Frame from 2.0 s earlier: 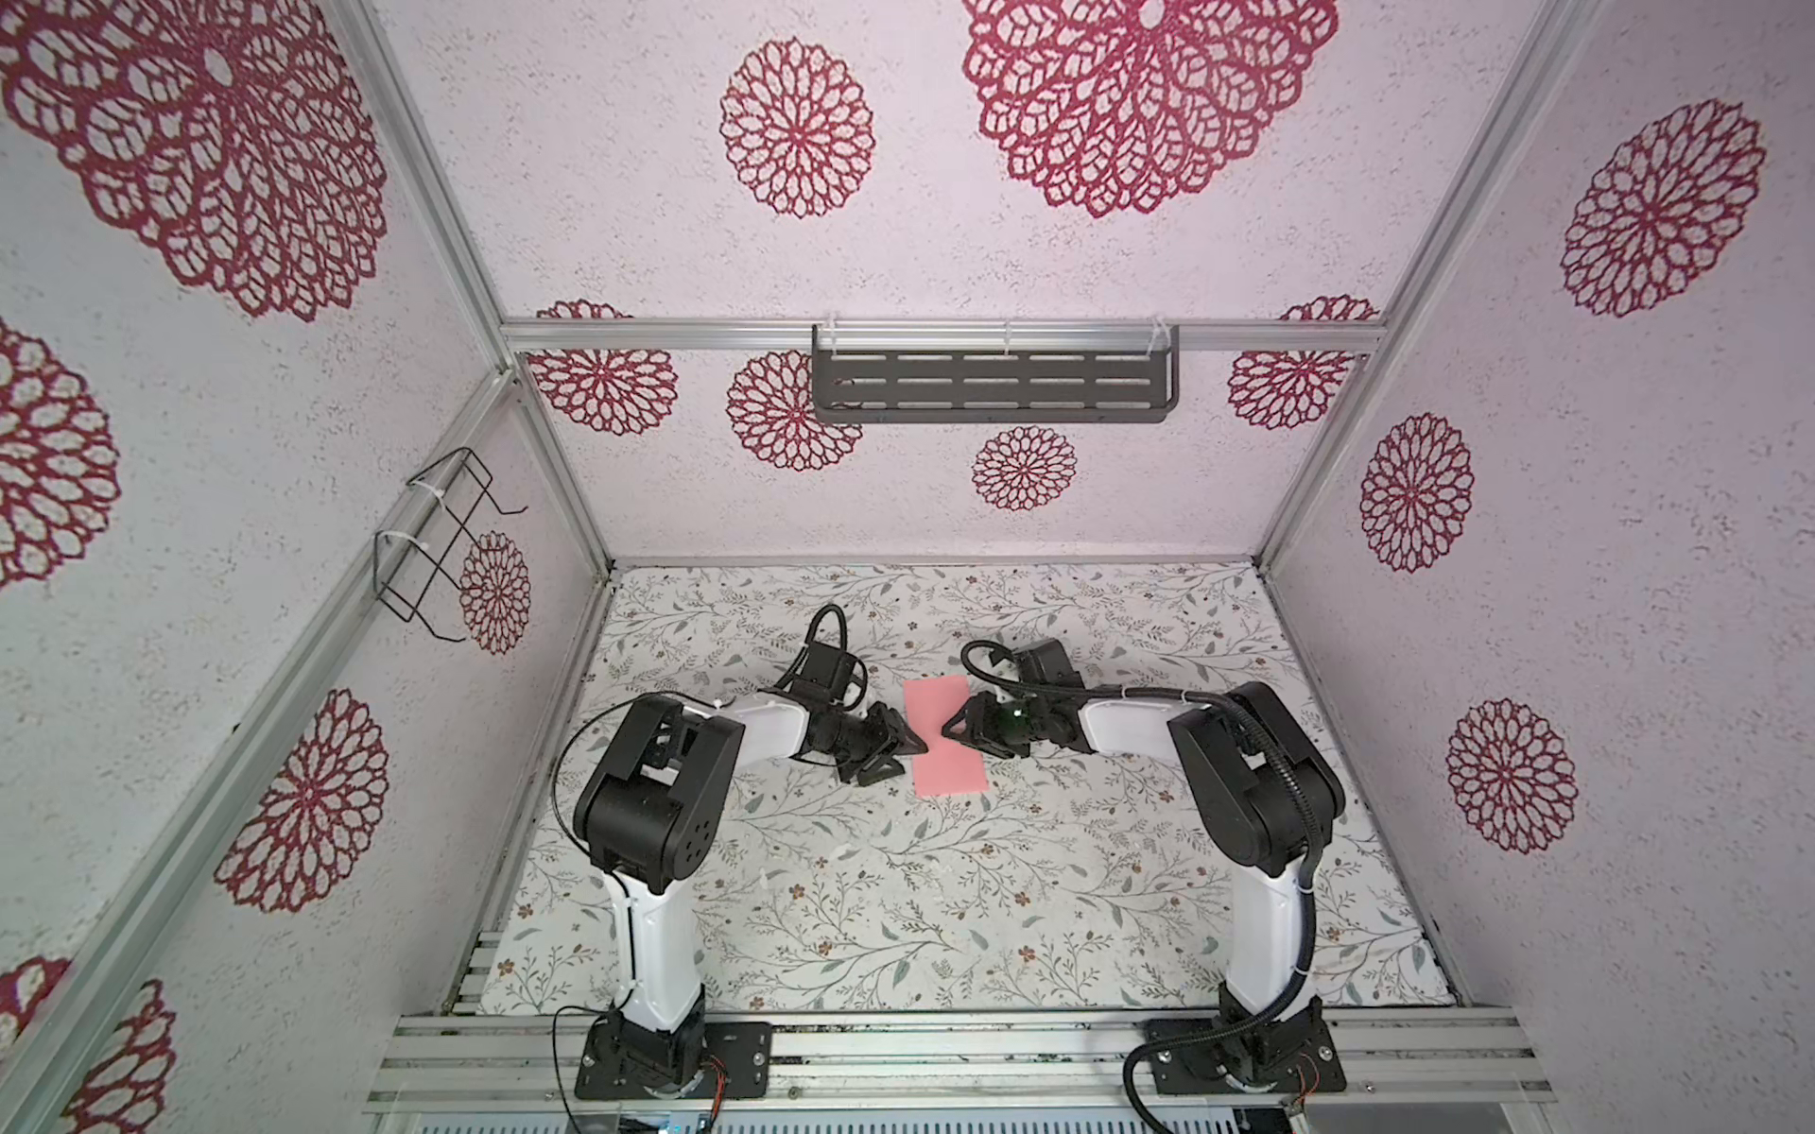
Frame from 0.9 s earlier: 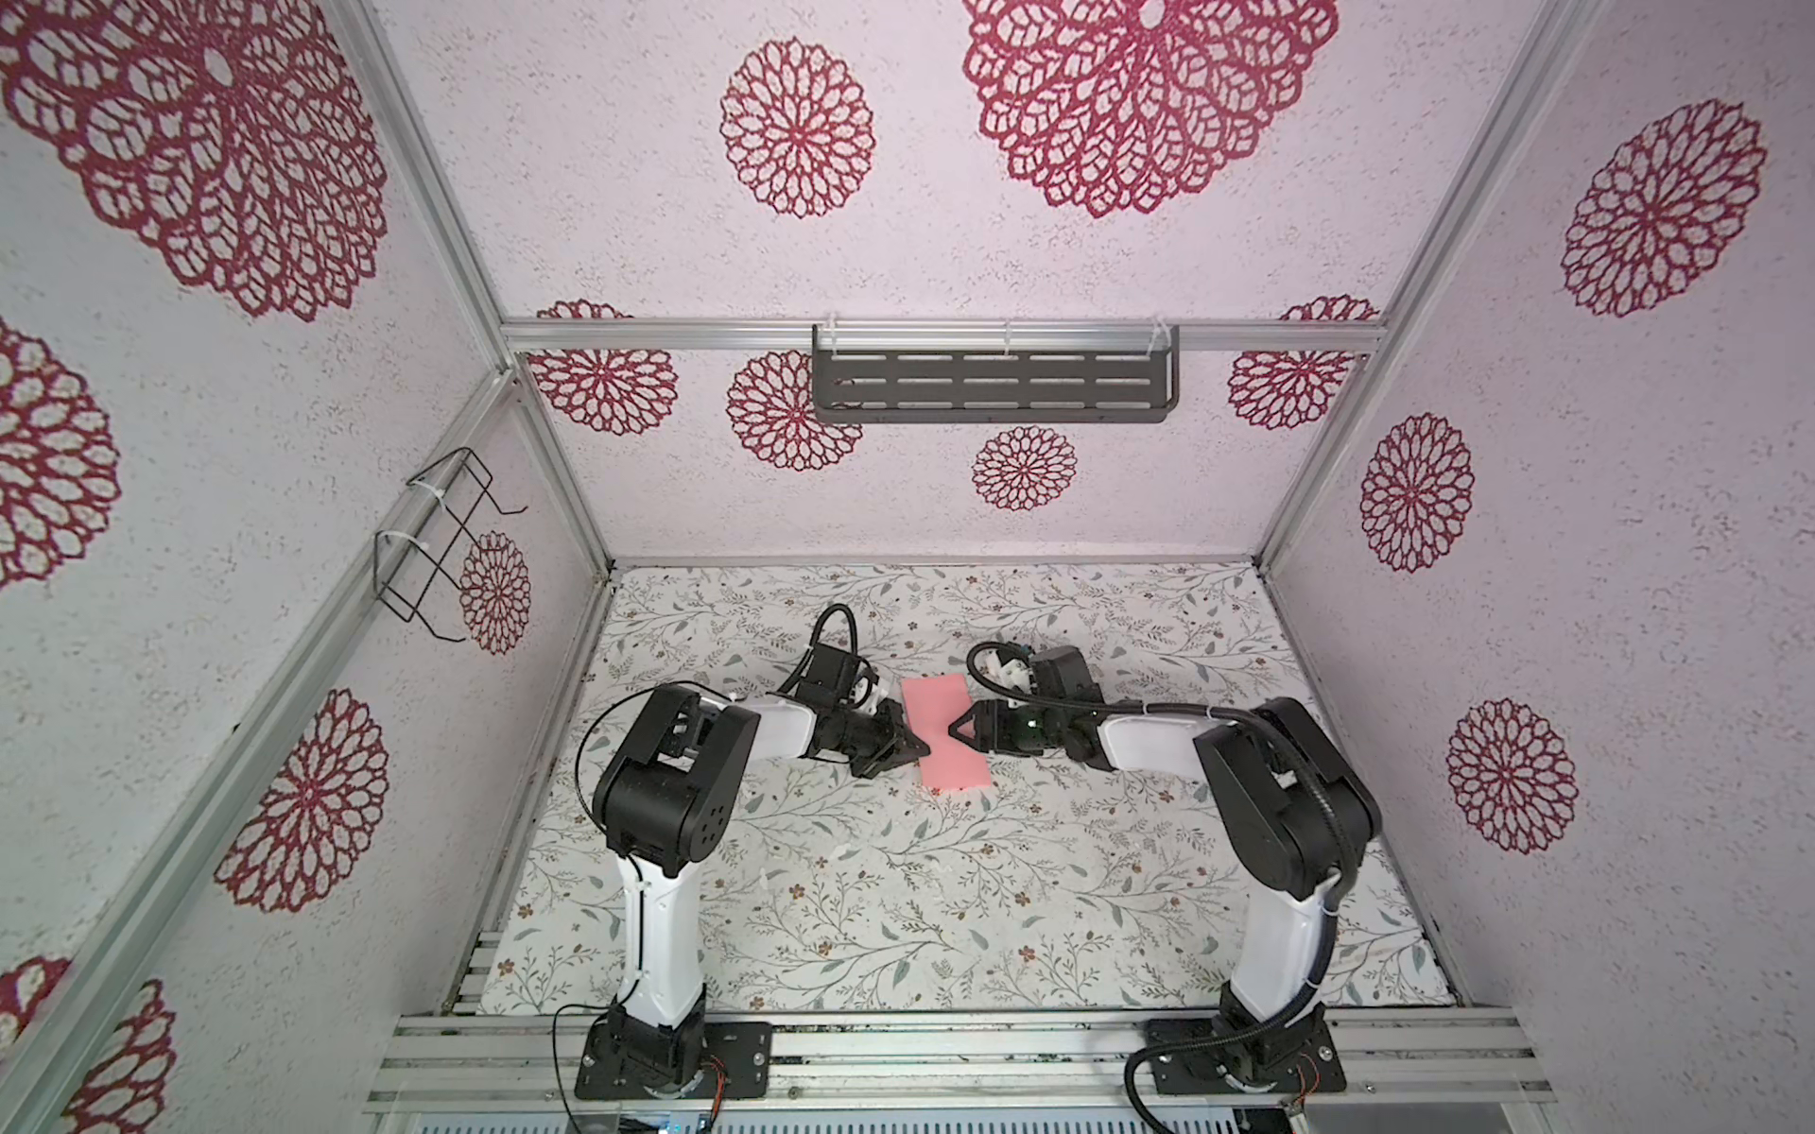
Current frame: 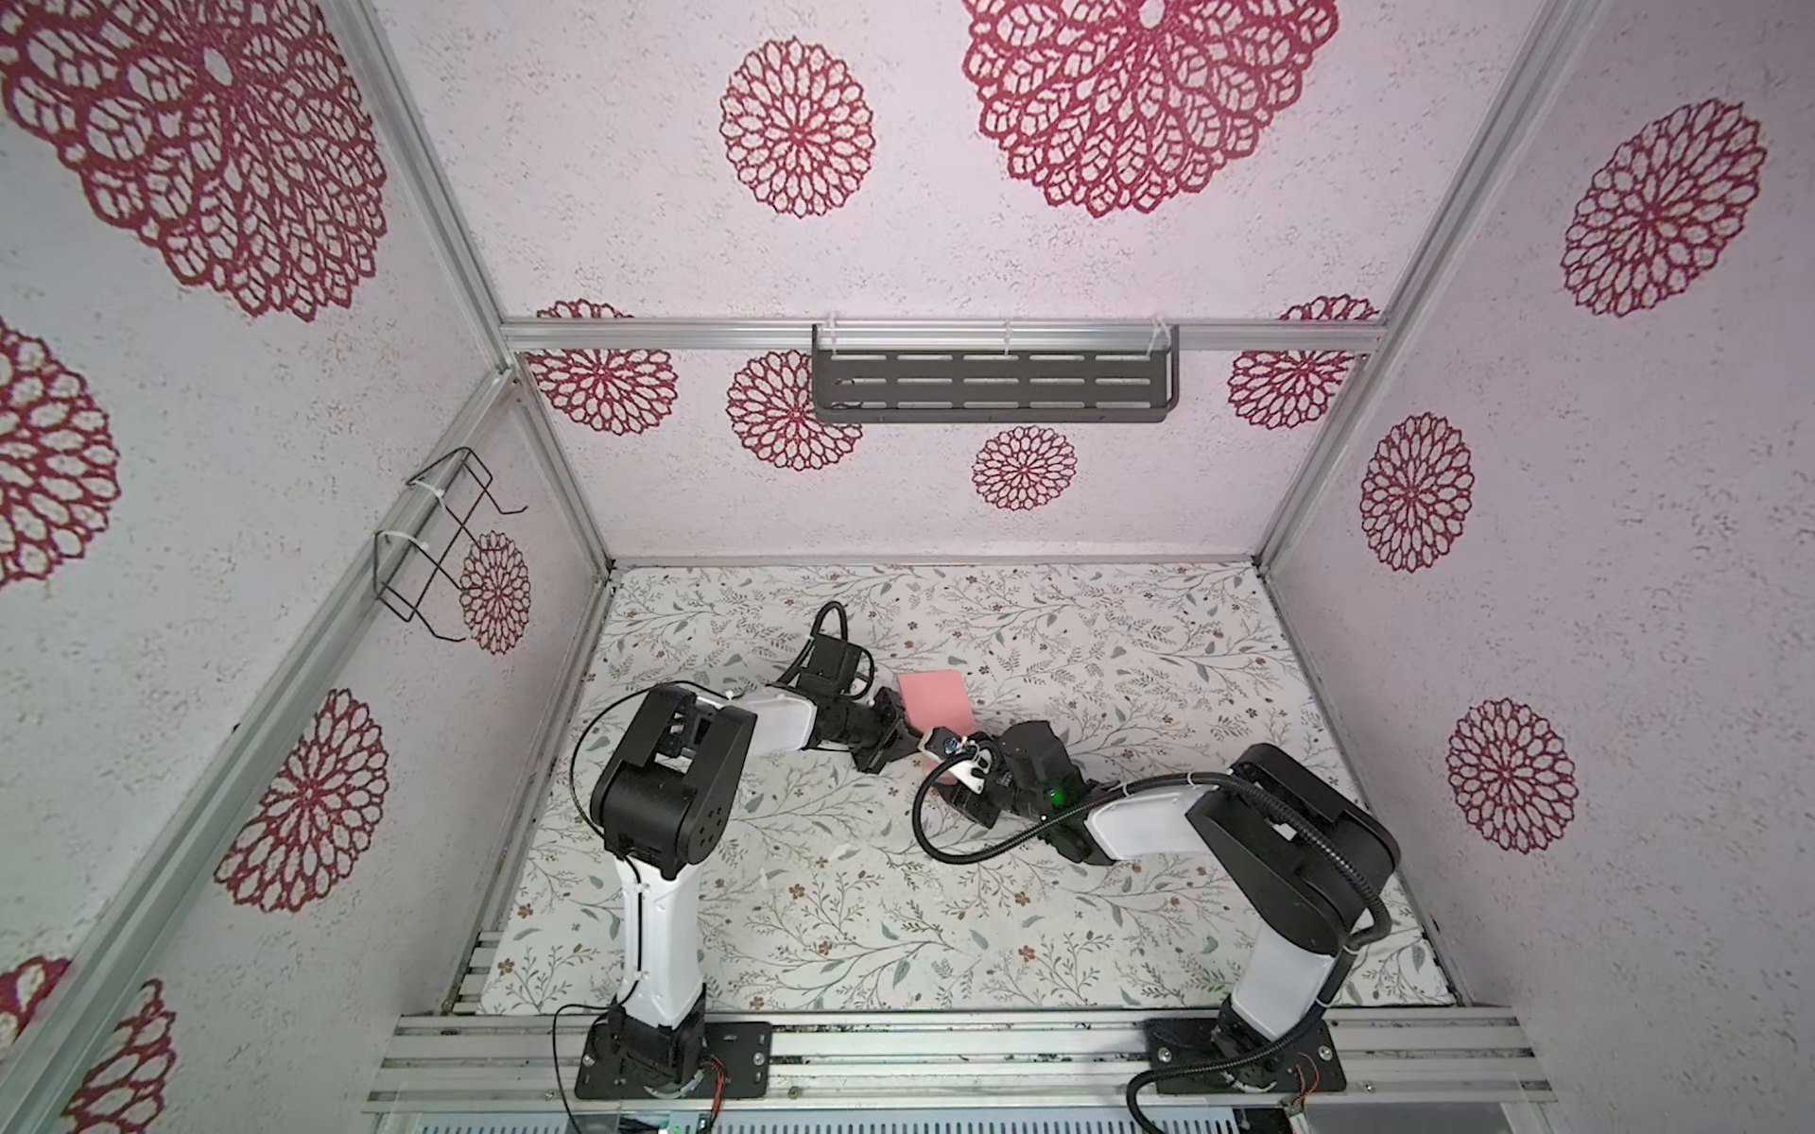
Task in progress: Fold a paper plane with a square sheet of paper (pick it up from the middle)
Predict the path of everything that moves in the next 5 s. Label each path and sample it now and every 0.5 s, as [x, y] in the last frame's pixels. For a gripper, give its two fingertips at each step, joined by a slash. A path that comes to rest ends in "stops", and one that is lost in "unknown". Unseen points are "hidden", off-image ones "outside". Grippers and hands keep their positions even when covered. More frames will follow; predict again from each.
pink paper sheet: [942, 729] [939, 729] [917, 743] [901, 753] [896, 761] stops
robot's left gripper: [932, 745]/[932, 744] [928, 745]/[930, 742] [866, 701]/[879, 685] [888, 739]/[898, 731] [882, 741]/[884, 740] [882, 741]/[883, 741] [883, 741]/[883, 741] [883, 741]/[883, 741] [882, 738]/[886, 735] [864, 745]/[867, 742] [870, 749]/[873, 745]
robot's right gripper: [931, 784]/[949, 749] [938, 765]/[942, 757] [919, 783]/[920, 781] [900, 794]/[901, 793] [882, 794]/[883, 793] stops

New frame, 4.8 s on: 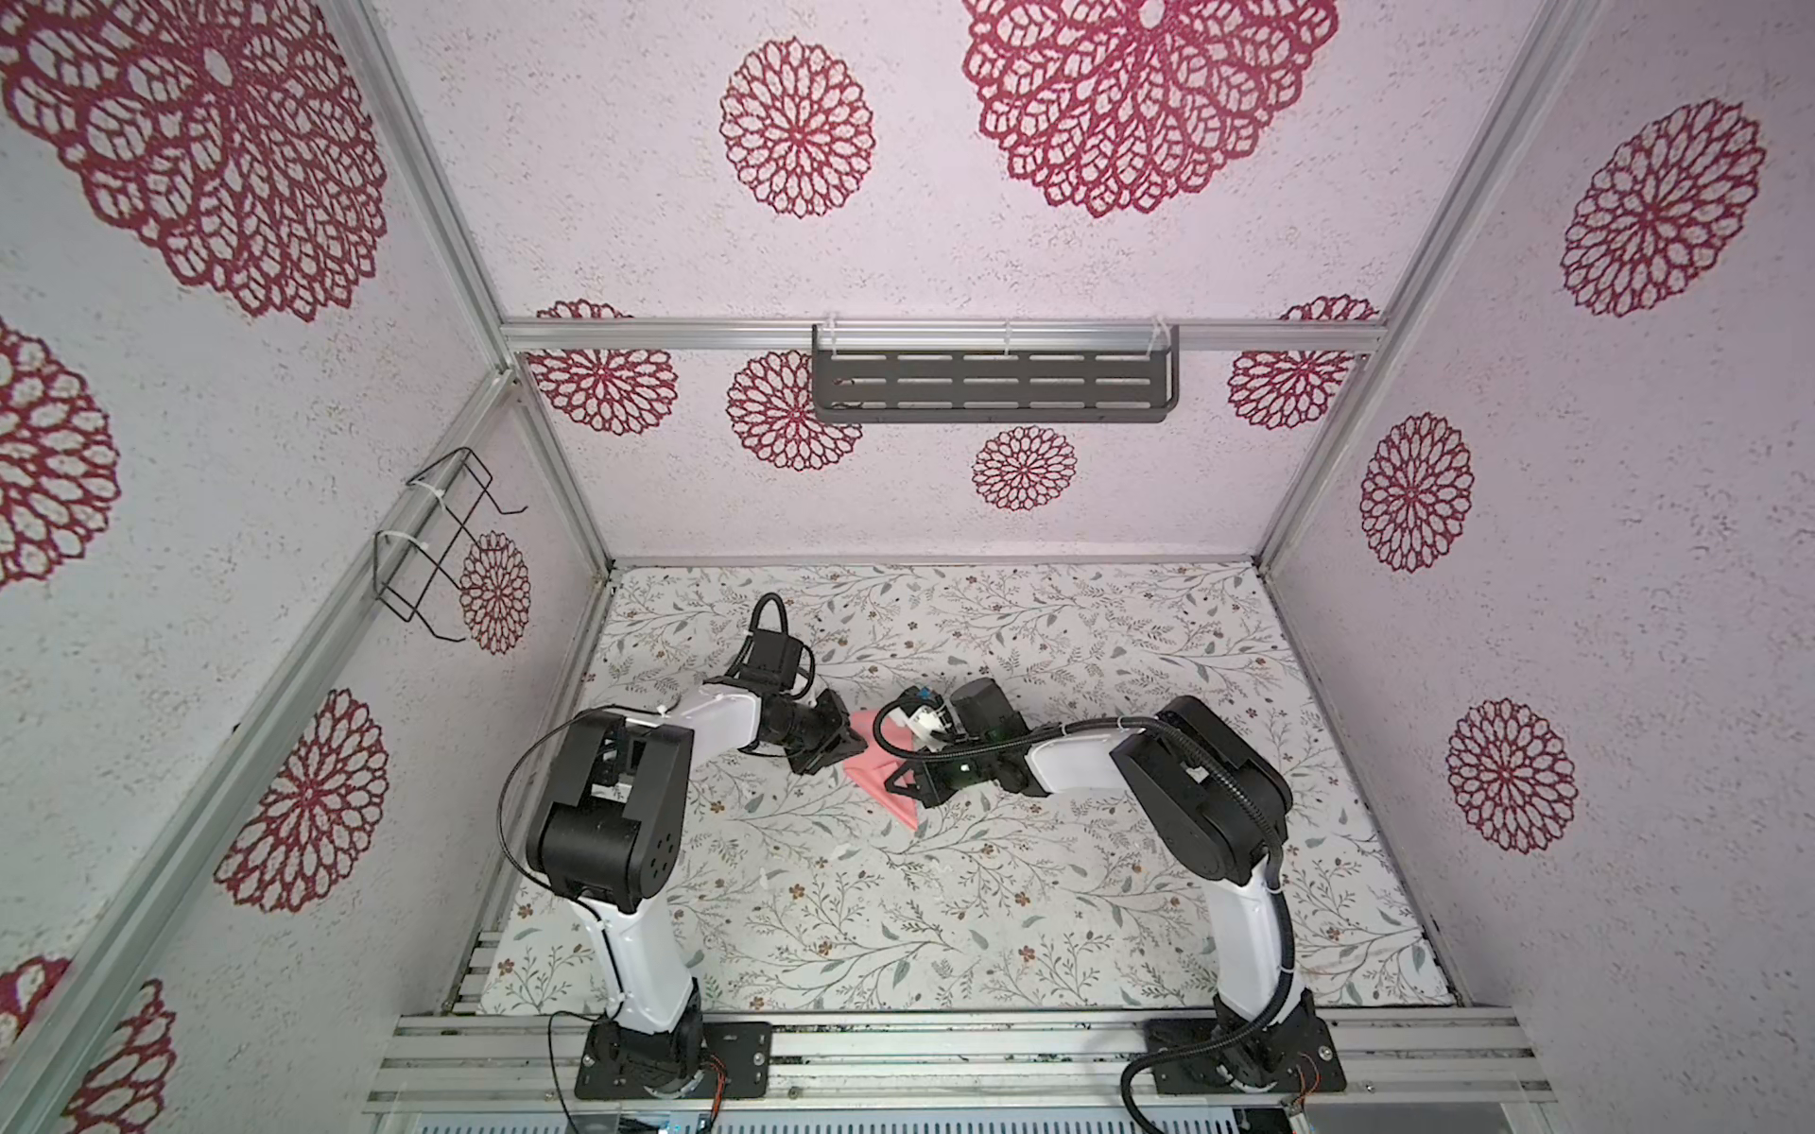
robot's left gripper: [865, 748]/[868, 745] [871, 737]/[875, 733] [870, 745]/[872, 744] [870, 746]/[872, 744] [870, 746]/[871, 744] [870, 746]/[871, 744] [870, 736]/[873, 733] [872, 783]/[874, 782] stops

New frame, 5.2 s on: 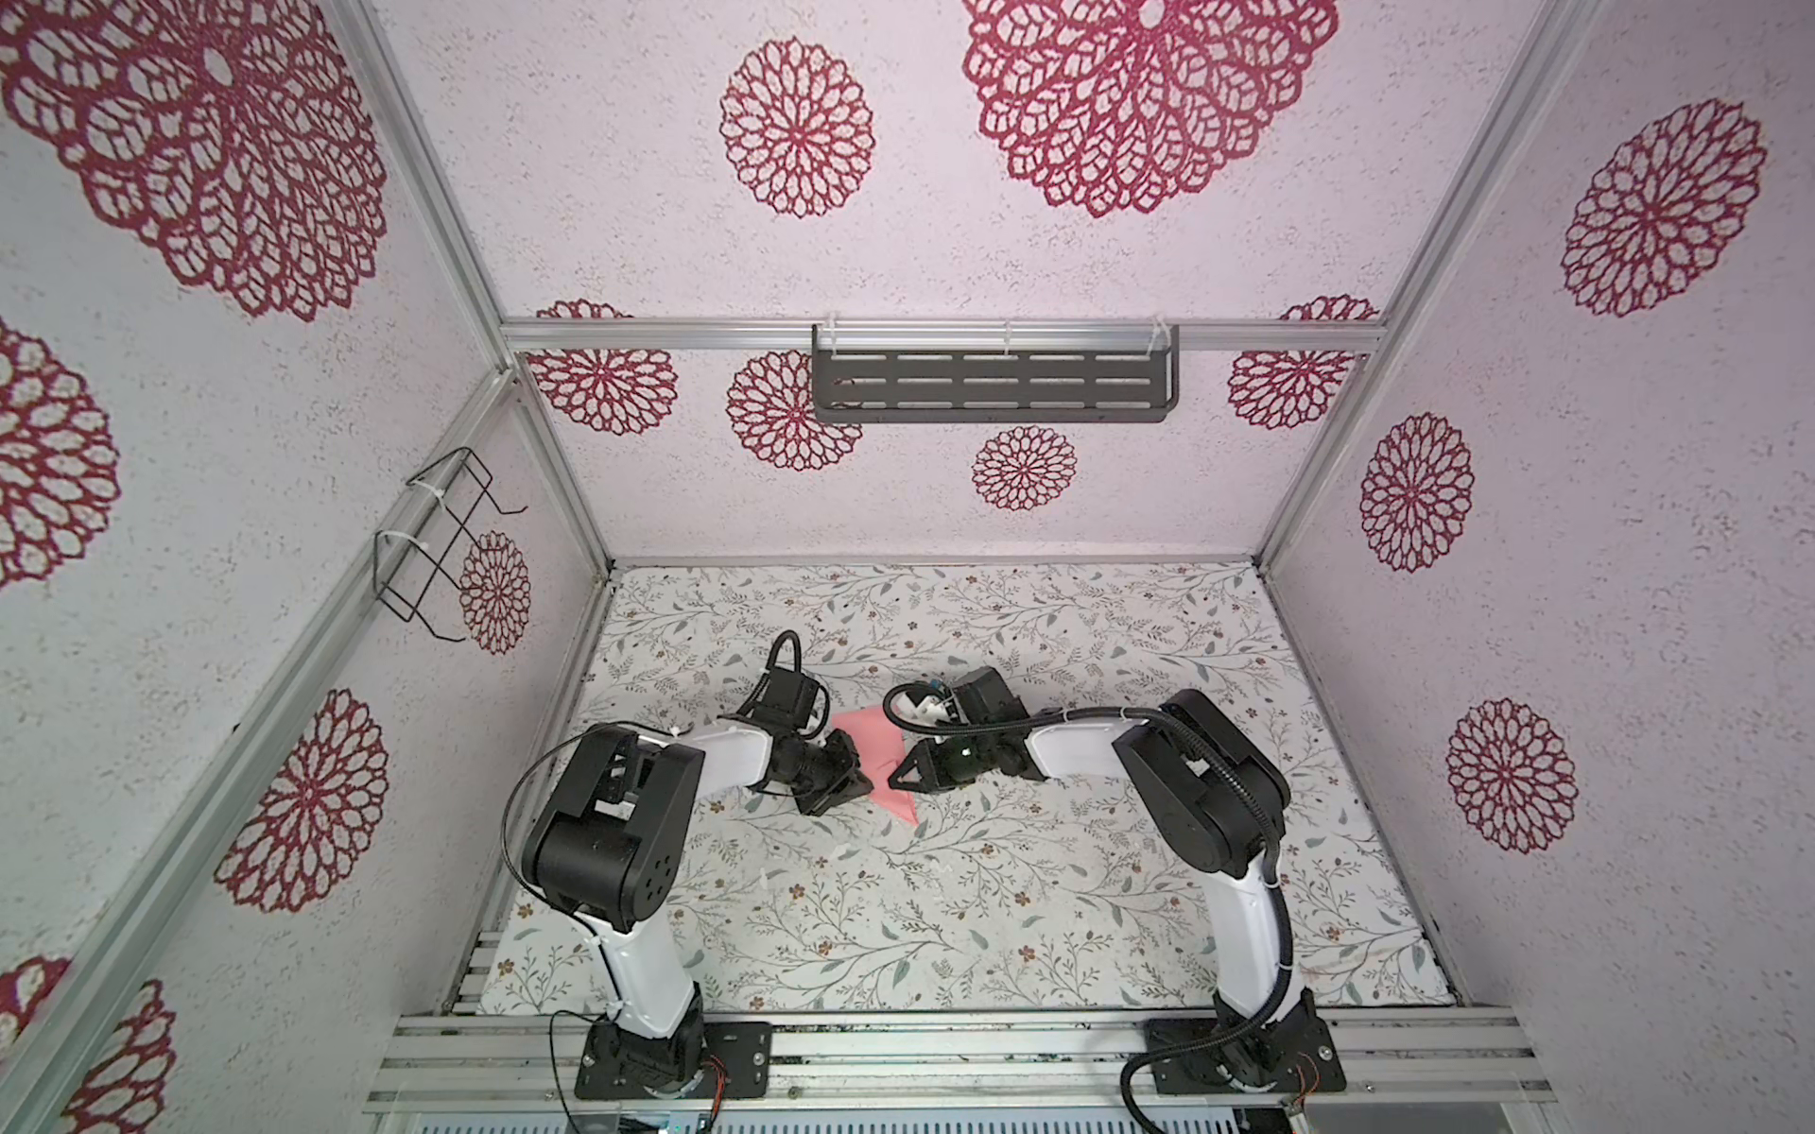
robot's left gripper: [870, 788]/[871, 787] [872, 739]/[877, 735] [868, 748]/[870, 746] [868, 746]/[871, 744] [873, 749]/[879, 743] [879, 778]/[882, 776] stops
robot's right gripper: [890, 783]/[892, 783] [893, 780]/[894, 780] [898, 778]/[899, 778] [898, 778]/[900, 778] [900, 778]/[901, 778] [900, 777]/[901, 777] [900, 778]/[901, 777] [898, 776]/[903, 776] [910, 753]/[915, 753] [888, 793]/[889, 792] [893, 801]/[894, 801]

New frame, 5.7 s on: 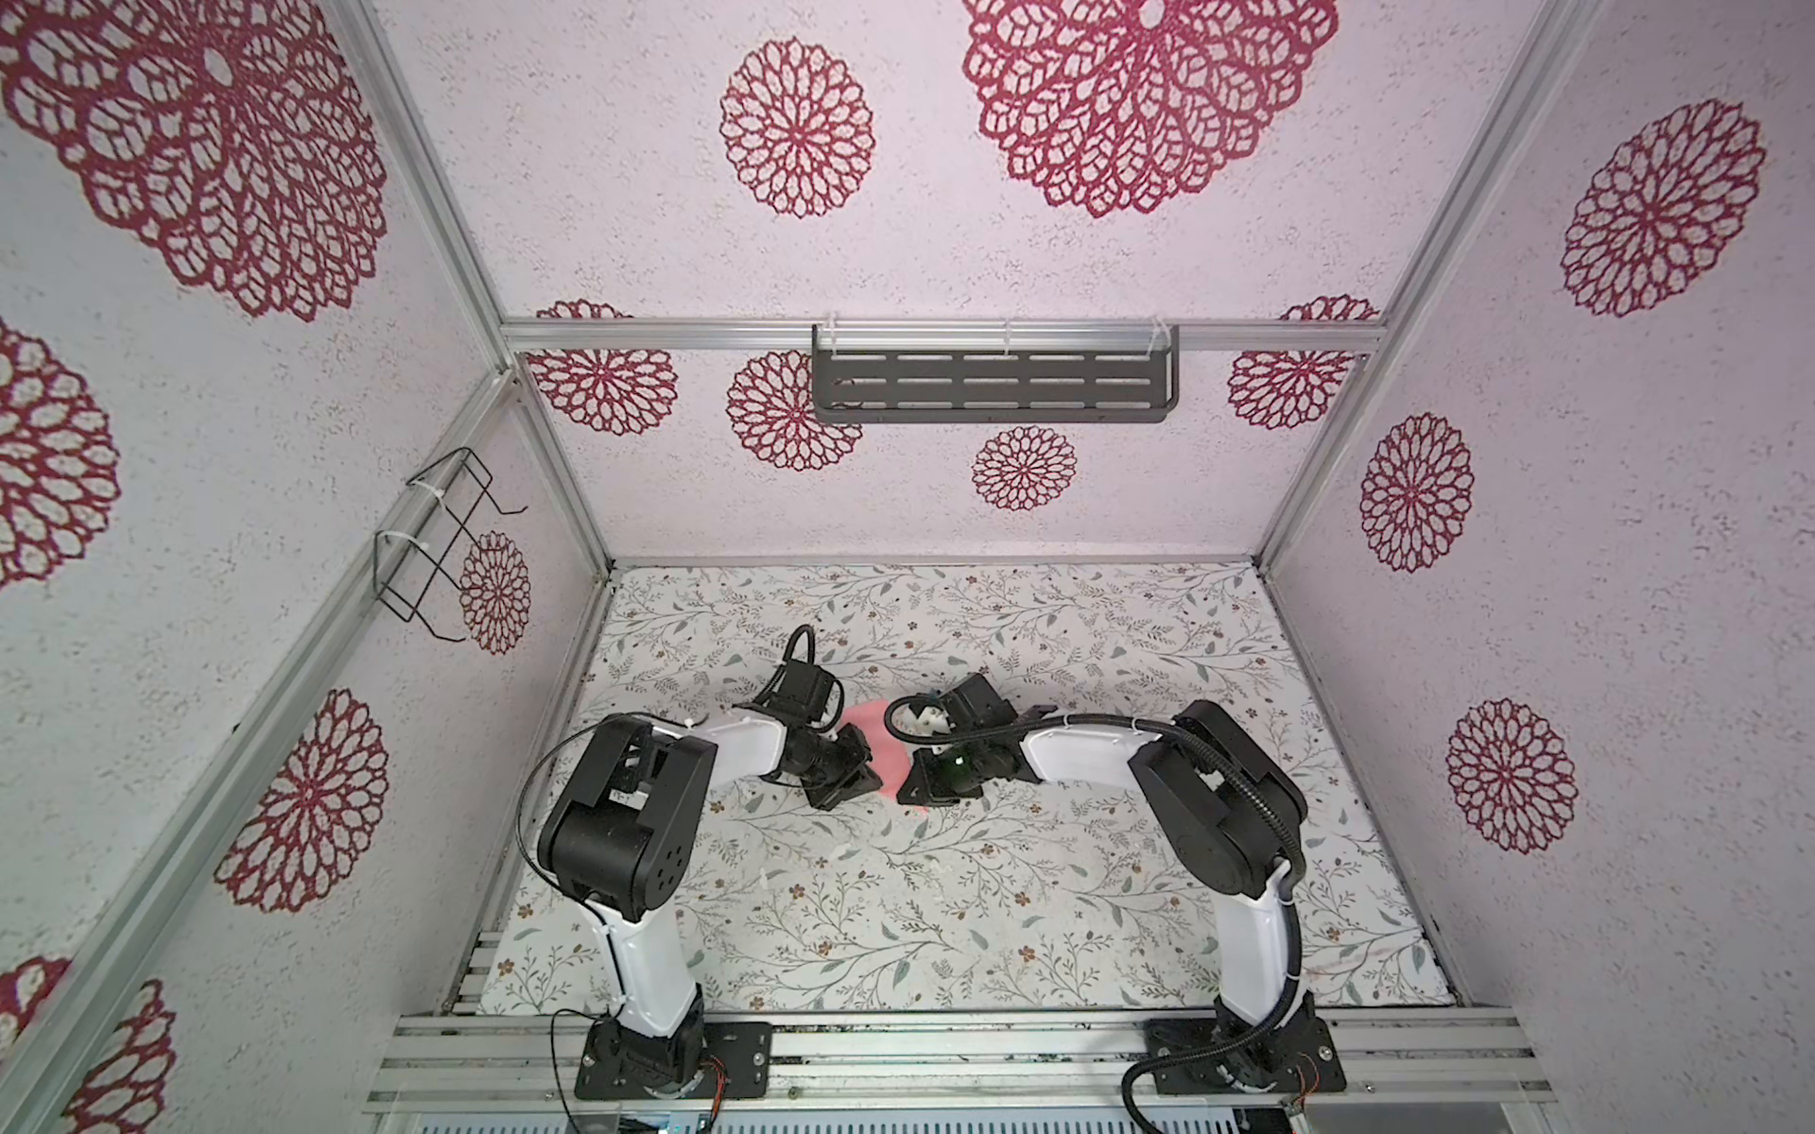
robot's right gripper: [900, 799]/[901, 799] [906, 798]/[907, 798] [912, 797]/[914, 797] [929, 802]/[931, 802] [916, 774]/[920, 773] [902, 785]/[905, 786] [912, 797]/[914, 797] [921, 801]/[923, 801] [936, 806]/[938, 806] [906, 787]/[908, 787] [912, 795]/[914, 795]

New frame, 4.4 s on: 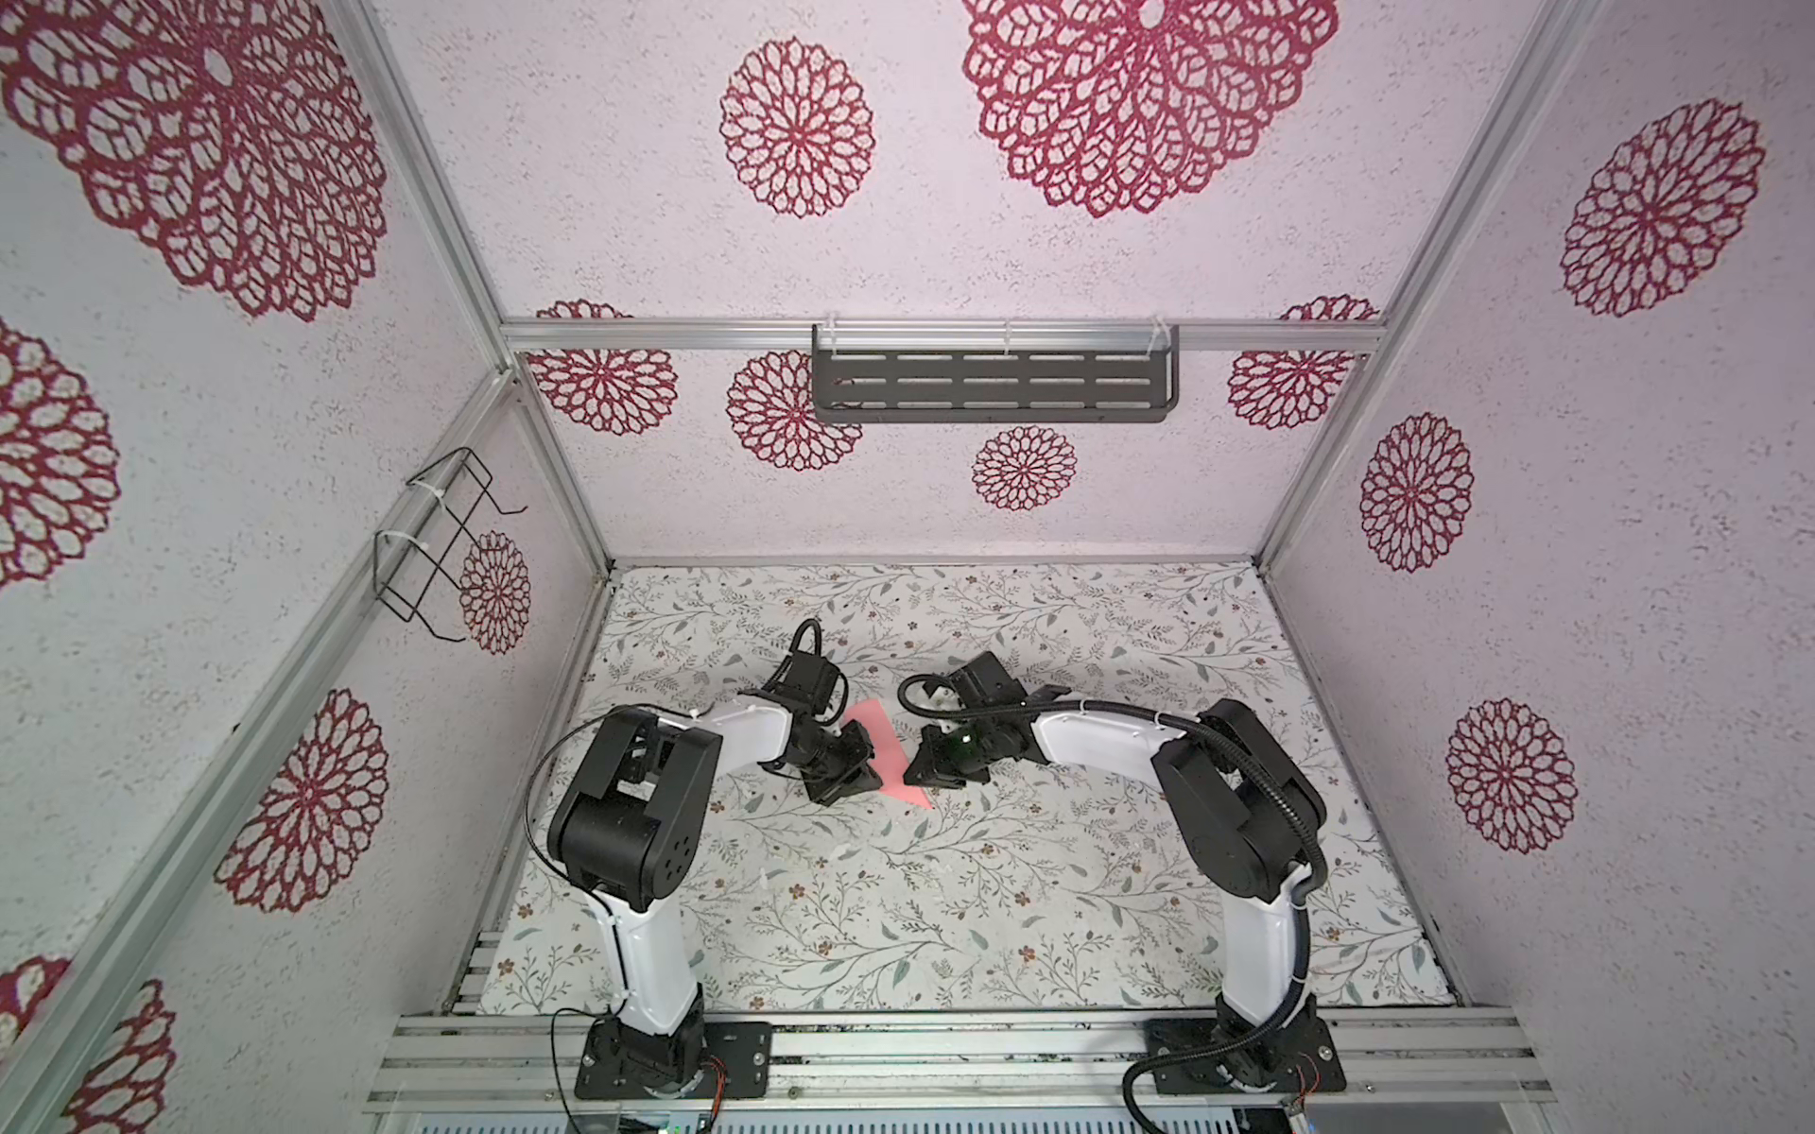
robot's left gripper: [878, 786]/[879, 786] [879, 783]/[881, 781] [871, 777]/[878, 772] [859, 782]/[867, 777] [840, 785]/[847, 780] [812, 782]/[819, 778] [866, 773]/[870, 772] [849, 784]/[851, 783] stops

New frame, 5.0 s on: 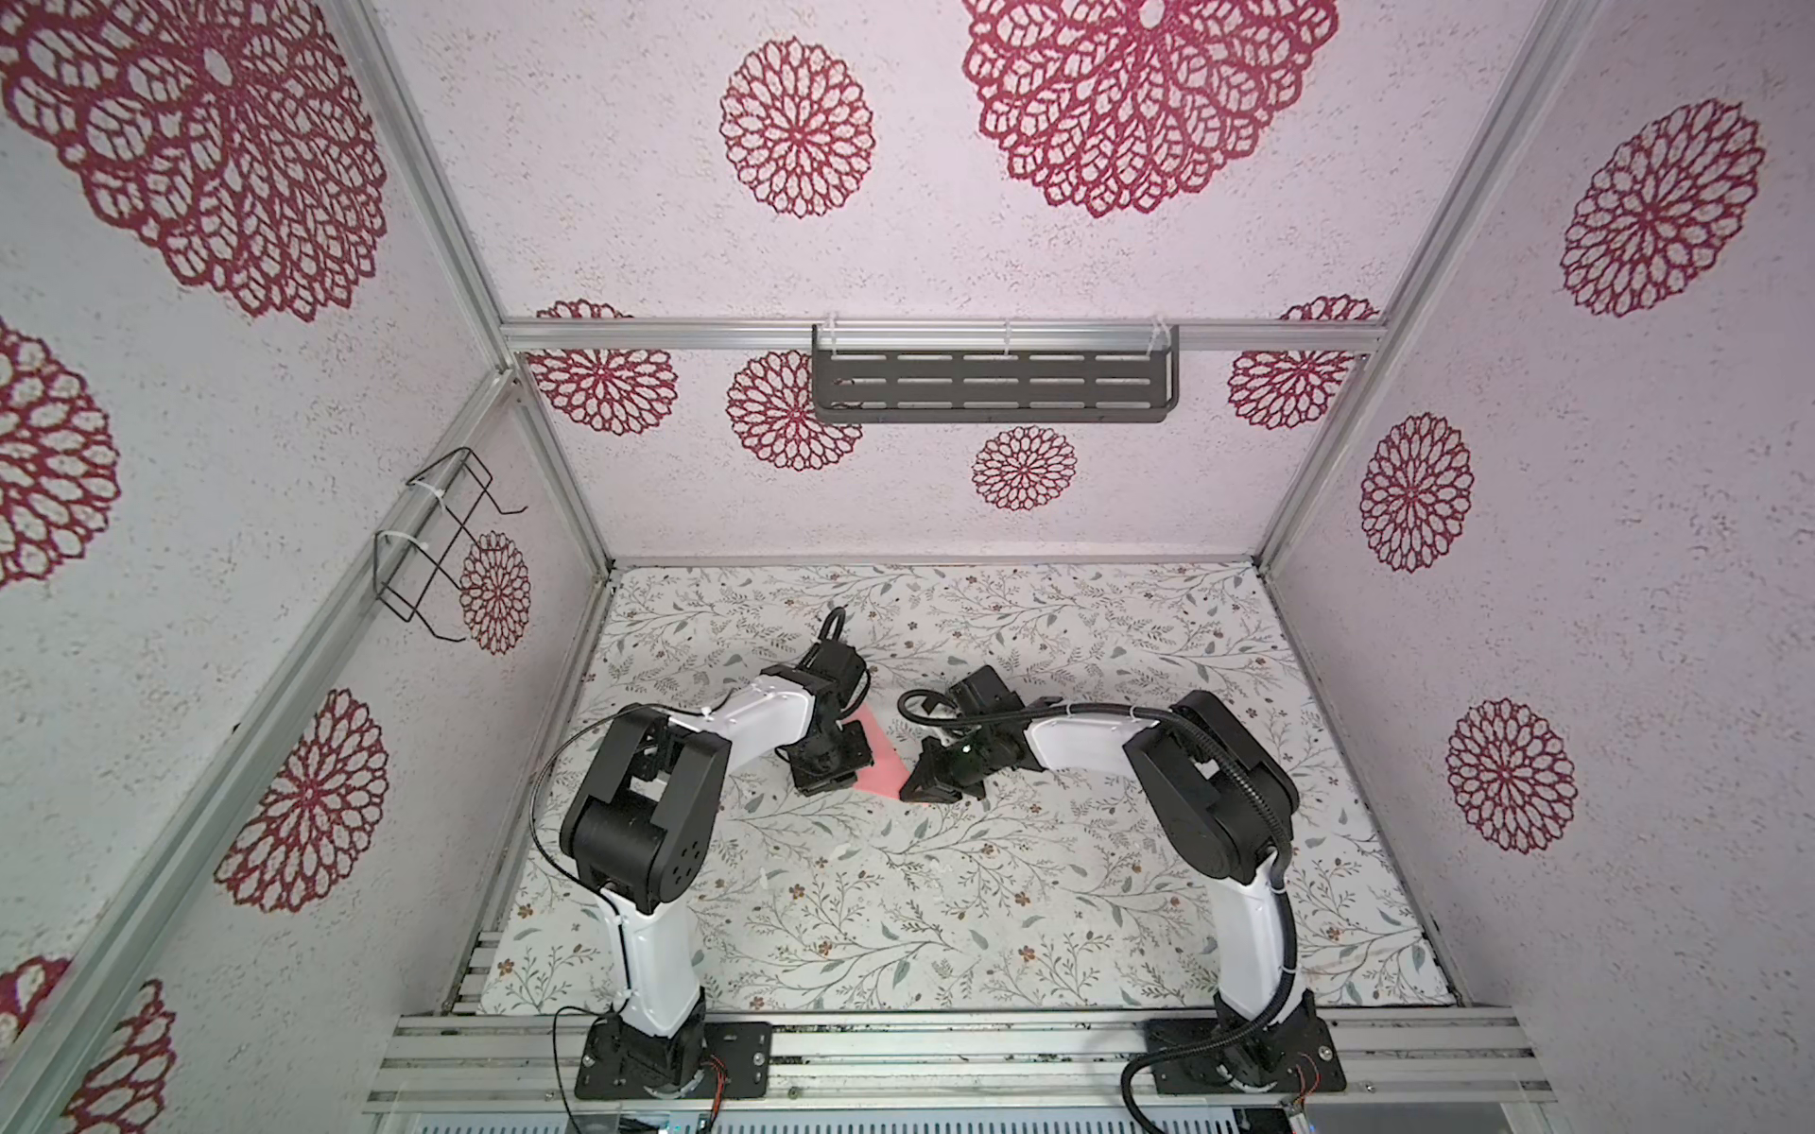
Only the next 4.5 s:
robot's left gripper: [845, 786]/[846, 786] [845, 780]/[855, 776] [785, 733]/[827, 699] [780, 768]/[822, 726] [805, 774]/[840, 732] [837, 780]/[858, 747] [846, 770]/[861, 748] [855, 758]/[866, 742] [862, 756]/[872, 744] [865, 746]/[867, 743]
robot's right gripper: [903, 797]/[904, 797] [940, 797]/[950, 799] [912, 738]/[934, 729] [880, 750]/[890, 744] [876, 749]/[877, 748] [884, 740]/[885, 739] [885, 734]/[886, 734] [887, 732]/[890, 732] [892, 734]/[899, 733] [914, 733]/[938, 724]

